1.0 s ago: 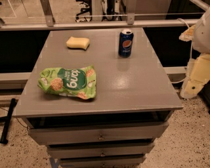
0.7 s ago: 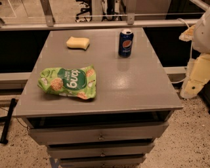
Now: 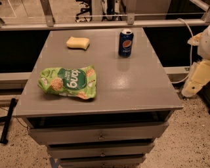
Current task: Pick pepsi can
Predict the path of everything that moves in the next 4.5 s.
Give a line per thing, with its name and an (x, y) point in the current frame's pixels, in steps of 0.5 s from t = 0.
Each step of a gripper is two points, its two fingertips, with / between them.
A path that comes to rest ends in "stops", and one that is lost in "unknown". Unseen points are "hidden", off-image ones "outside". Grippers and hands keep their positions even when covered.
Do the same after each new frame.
blue Pepsi can: (126, 43) (126, 43) (126, 43) (126, 43) (126, 43) (126, 43) (126, 43) (126, 42) (127, 41) (127, 36)
white robot gripper with yellow fingers: (185, 94)/(188, 42) (176, 87)/(183, 43) (166, 79)/(177, 43) (150, 74)/(160, 42) (137, 67)/(146, 39) (131, 60)/(141, 35) (126, 56)/(136, 34) (124, 51)/(132, 39) (125, 48)/(130, 41) (125, 45)/(130, 37)

